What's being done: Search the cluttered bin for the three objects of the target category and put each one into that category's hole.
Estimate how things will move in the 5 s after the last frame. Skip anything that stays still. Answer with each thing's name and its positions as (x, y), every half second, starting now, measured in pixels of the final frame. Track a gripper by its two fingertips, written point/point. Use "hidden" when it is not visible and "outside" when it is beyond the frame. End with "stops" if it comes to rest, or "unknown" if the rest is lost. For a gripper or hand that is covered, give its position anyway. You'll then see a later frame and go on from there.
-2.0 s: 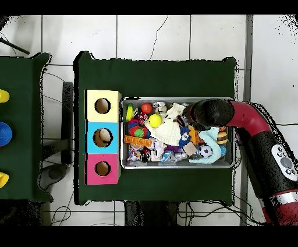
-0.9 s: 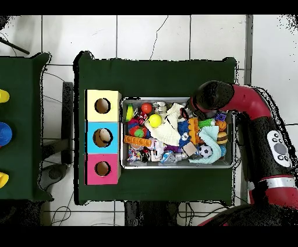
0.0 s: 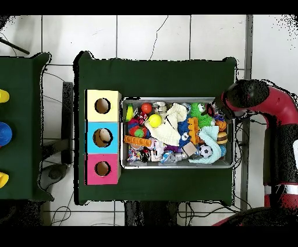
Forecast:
gripper: (206, 112)/(214, 109) (208, 117)/(216, 114) (208, 120)/(215, 117) (206, 120)/(213, 117) (206, 121)/(213, 118) (208, 120)/(215, 117) stops

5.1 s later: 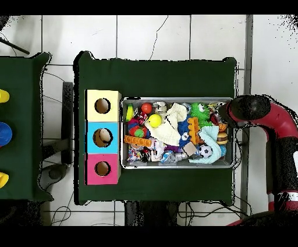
green spiky ball with eyes: (200, 110) (200, 110) (199, 110) (198, 110) (197, 110) (197, 110) (197, 110) (197, 112) (199, 112) (196, 111) (194, 111)
green spiky ball: (206, 123) (206, 123) (206, 122) (205, 120) (204, 118) (203, 116) (202, 116) (192, 116) (183, 113) (175, 115) (169, 118)
gripper: (211, 118)/(215, 116) (213, 117)/(213, 117) (212, 116)/(212, 116) (207, 112)/(207, 112) (205, 106)/(205, 106) (203, 107)/(203, 107) (202, 110)/(202, 110) (193, 108)/(193, 108) (180, 106)/(180, 106) (174, 109)/(174, 109) (167, 112)/(167, 112)

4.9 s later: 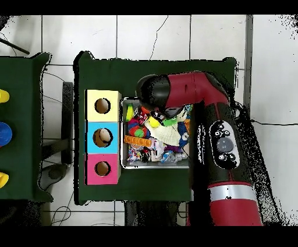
green spiky ball: (169, 117) (169, 119) (174, 120) (177, 121) (179, 116) stops
gripper: (170, 111)/(170, 111) (168, 114)/(168, 114) (173, 114)/(173, 114) (177, 115)/(177, 115) (174, 118)/(181, 111) (176, 118)/(184, 111) (198, 119)/(205, 114) (205, 127)/(213, 123) (200, 126)/(207, 121) (197, 123)/(204, 118) (199, 121)/(205, 116)

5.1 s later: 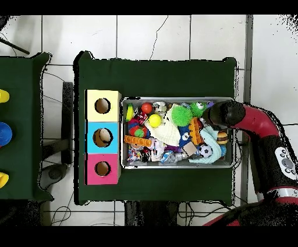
green spiky ball with eyes: (198, 110) (198, 109) (199, 109) (199, 109) (196, 107) (192, 106) (189, 107) (185, 105) (182, 105) hidden hidden
green spiky ball: (182, 115) (182, 115) (182, 115) (182, 115) (180, 116) (178, 116) (177, 117) (177, 119) stops
multicoloured crumpled paper ball: (203, 124) (203, 123) (204, 123) (204, 123) (201, 121) (192, 116) (181, 112) (175, 112) (172, 116) (169, 118) (160, 120)
gripper: (199, 121)/(205, 117) (199, 121)/(205, 117) (203, 118)/(203, 118) (203, 118)/(203, 118) (201, 111)/(201, 111) (189, 109)/(189, 109) (179, 103)/(179, 103) (177, 106)/(177, 106) (178, 110)/(178, 110) (178, 110)/(178, 110) (171, 113)/(171, 113)

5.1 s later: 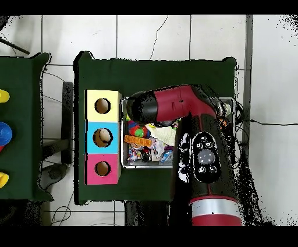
green spiky ball with eyes: hidden hidden (168, 106) (168, 107) (169, 107) (171, 106) (174, 105) stops
gripper: (169, 114)/(169, 114) (159, 118)/(159, 118) (156, 117)/(156, 117) (158, 117)/(158, 117) (158, 122)/(158, 122) (159, 122)/(159, 122) (157, 126)/(163, 119) (159, 127)/(166, 119) (183, 123)/(191, 117) (205, 122)/(213, 117) (207, 124)/(214, 119)

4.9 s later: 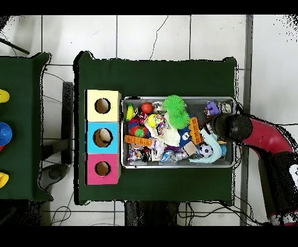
gripper: (207, 124)/(215, 119) (203, 125)/(210, 119) (200, 122)/(206, 116) (201, 121)/(207, 115) (201, 121)/(207, 115) (201, 120)/(206, 113) (200, 116)/(205, 110) (201, 116)/(206, 109) (203, 116)/(208, 110) (212, 110)/(218, 103) (224, 100)/(231, 93)

